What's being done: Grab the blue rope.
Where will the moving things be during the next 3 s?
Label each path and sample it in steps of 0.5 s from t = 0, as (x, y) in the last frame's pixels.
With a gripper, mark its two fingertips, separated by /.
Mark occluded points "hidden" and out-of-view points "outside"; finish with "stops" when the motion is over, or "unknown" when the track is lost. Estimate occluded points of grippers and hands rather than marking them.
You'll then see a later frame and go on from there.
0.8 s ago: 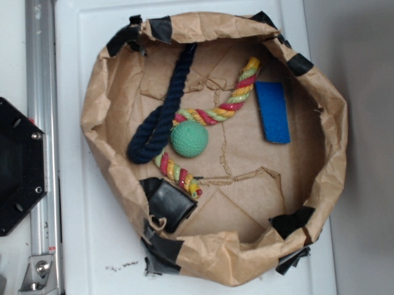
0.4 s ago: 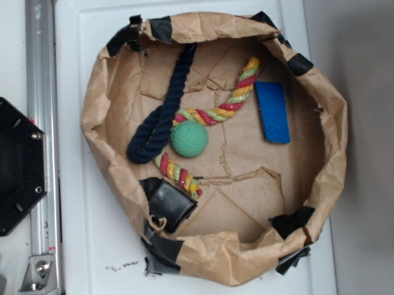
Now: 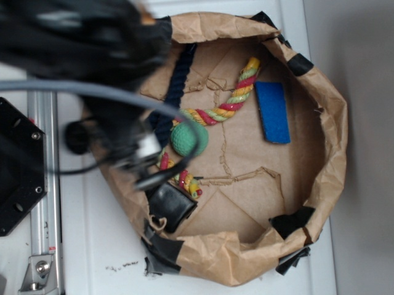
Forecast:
dark blue rope: (165, 111) (165, 111) (167, 115) (167, 115) hidden hidden (212, 108)
green ball: (189, 138) hidden (196, 147) (196, 147) (192, 144) (188, 140) (188, 140)
black robot gripper: (106, 111)/(147, 95) (156, 114)/(194, 100) (155, 125)/(189, 111) (162, 126)/(178, 118) (174, 113)/(185, 108) (190, 108)/(203, 104) (213, 128)/(228, 124)

